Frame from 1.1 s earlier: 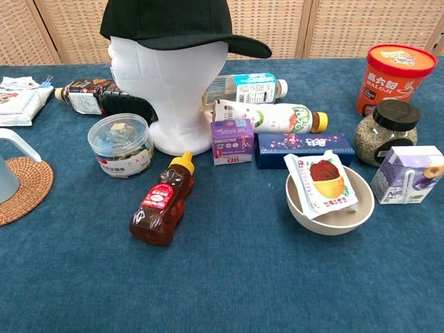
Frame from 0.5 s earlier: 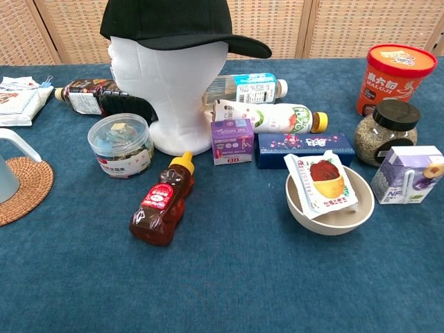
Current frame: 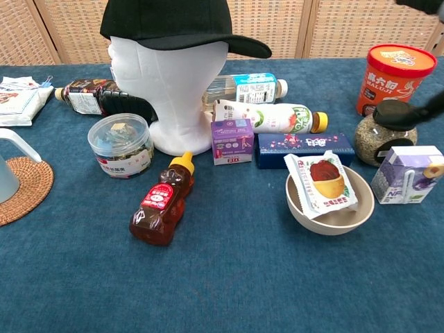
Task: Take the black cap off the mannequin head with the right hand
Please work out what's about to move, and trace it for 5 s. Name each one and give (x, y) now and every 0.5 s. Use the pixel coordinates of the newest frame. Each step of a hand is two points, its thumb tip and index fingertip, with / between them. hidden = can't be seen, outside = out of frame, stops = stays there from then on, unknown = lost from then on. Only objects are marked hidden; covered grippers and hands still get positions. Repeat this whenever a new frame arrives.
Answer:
black baseball cap: (178, 19) (178, 19) (178, 19) (178, 19) (178, 16) (183, 2) (189, 0) hidden (323, 37) (310, 81) (314, 99)
right robot hand: (379, 120)/(397, 1) (304, 95)/(320, 0) (254, 77)/(266, 0) (244, 65)/(255, 2) (240, 55)/(250, 12) (239, 34)/(239, 11) (237, 18)/(234, 0) outside (358, 59)/(349, 29) (357, 105)/(325, 28) (404, 115)/(359, 12)

